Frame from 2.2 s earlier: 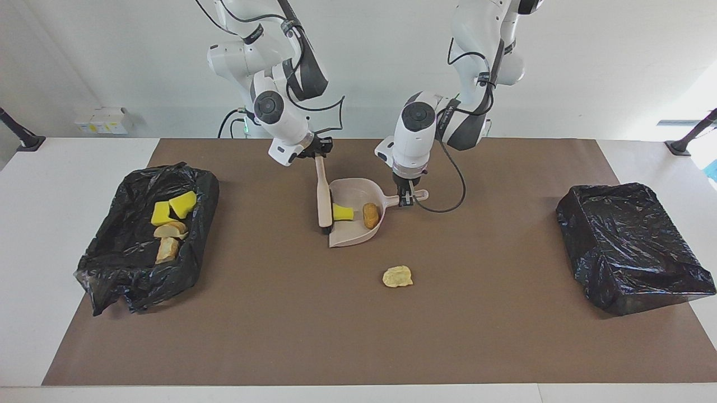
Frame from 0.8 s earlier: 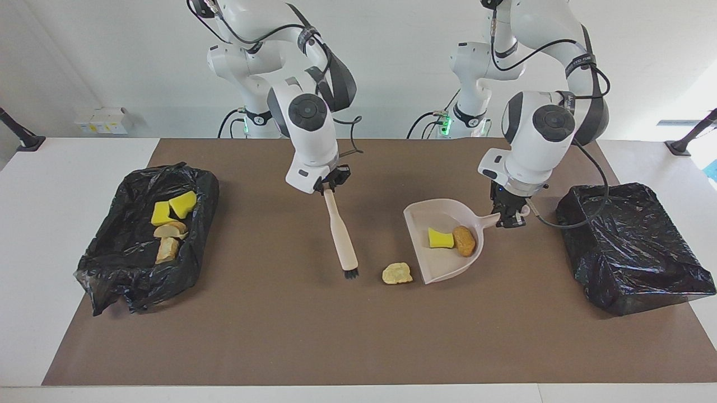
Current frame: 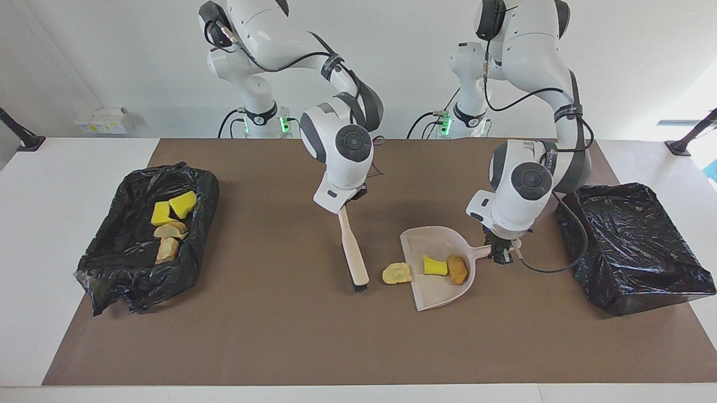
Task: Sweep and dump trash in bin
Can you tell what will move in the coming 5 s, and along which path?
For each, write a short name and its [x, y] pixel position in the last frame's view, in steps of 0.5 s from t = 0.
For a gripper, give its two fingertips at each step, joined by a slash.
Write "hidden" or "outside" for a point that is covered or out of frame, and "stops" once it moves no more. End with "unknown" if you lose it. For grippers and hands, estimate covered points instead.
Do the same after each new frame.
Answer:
beige hand brush: [352, 249] [348, 253] [351, 254] [361, 239] [354, 220] [355, 196] [360, 182] [367, 183] stops
pale pink dustpan: [441, 265] [417, 254] [396, 244] [393, 239] [400, 244] [439, 240] [493, 234] [568, 218] [620, 207] [652, 215] [669, 221]
yellow sponge piece: [435, 265] [409, 254] [388, 245] [385, 235] [391, 238] [432, 234] [488, 228] [561, 212] [612, 202] [641, 211] [644, 219]
golden brown nugget: [457, 270] [431, 259] [409, 249] [406, 242] [413, 244] [456, 241] [513, 235] [587, 220] [640, 210] [674, 218] [674, 224]
pale yellow food slice: [397, 273] [376, 268] [365, 263] [383, 254] [393, 257] [437, 257] [495, 253] [570, 235] [620, 224] [648, 234] [658, 243]
robot's left gripper: [487, 247]/[491, 257] [457, 240]/[459, 249] [439, 229]/[442, 238] [434, 223]/[437, 232] [440, 226]/[444, 234] [479, 224]/[484, 233] [540, 215]/[546, 225] [621, 202]/[628, 212] [684, 188]/[691, 198] outside outside
robot's right gripper: [334, 206]/[342, 204] [328, 211]/[337, 210] [339, 210]/[347, 209] [350, 196]/[359, 194] [343, 176]/[352, 175] [343, 145]/[351, 145] [355, 145]/[363, 145] [362, 151]/[370, 150] [358, 152]/[375, 151] [343, 166]/[371, 166] [316, 185]/[347, 184]

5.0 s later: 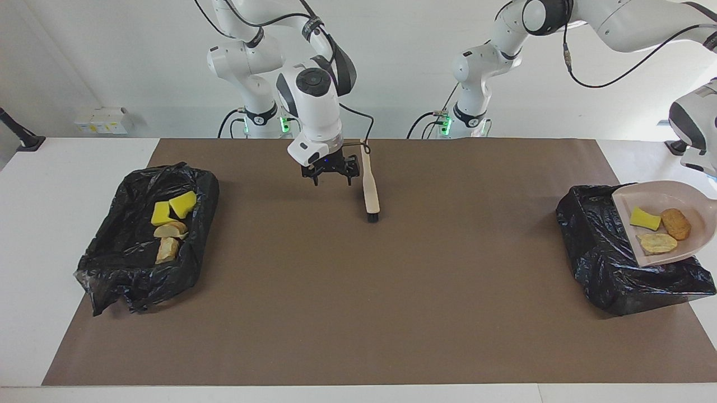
pale pink dustpan: [669, 222] [688, 208] [703, 201] [658, 211] [595, 224] [540, 236] [499, 248] [441, 263] [401, 272] [388, 278] [388, 279]
yellow sponge piece: [645, 219] [618, 216] stops
golden brown nugget: [676, 224] [645, 229] stops
pale yellow food slice: [658, 243] [638, 249] stops
robot's left gripper: outside outside outside outside [653, 171]/[663, 180] [570, 185]/[582, 191] [504, 194]/[515, 197] [427, 213]/[438, 213] [386, 226]/[397, 226] [375, 232]/[395, 231] [409, 228]/[441, 225]
robot's right gripper: [317, 184]/[348, 184] [280, 192]/[314, 192] [190, 172]/[229, 172] [165, 143]/[205, 145] [174, 144]/[214, 145] stops

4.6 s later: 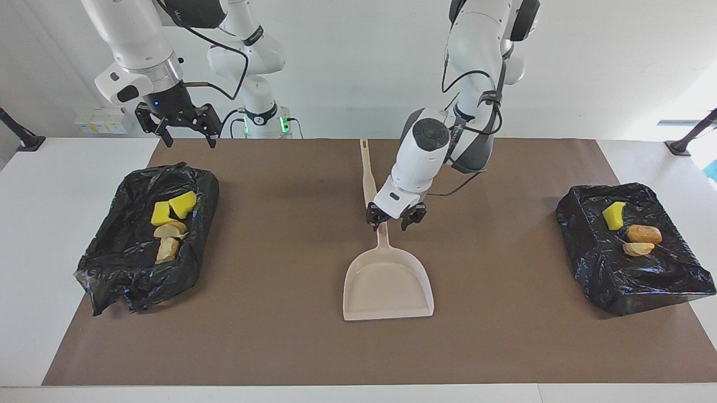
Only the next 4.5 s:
robot's left gripper: [377, 229]/[402, 229] [423, 229]/[455, 226] [503, 216]/[538, 219] [548, 181]/[587, 187] [559, 164]/[598, 169] [552, 157]/[592, 163] [550, 157]/[590, 161] [546, 157]/[586, 159] [545, 155]/[585, 158] [546, 149]/[586, 152]

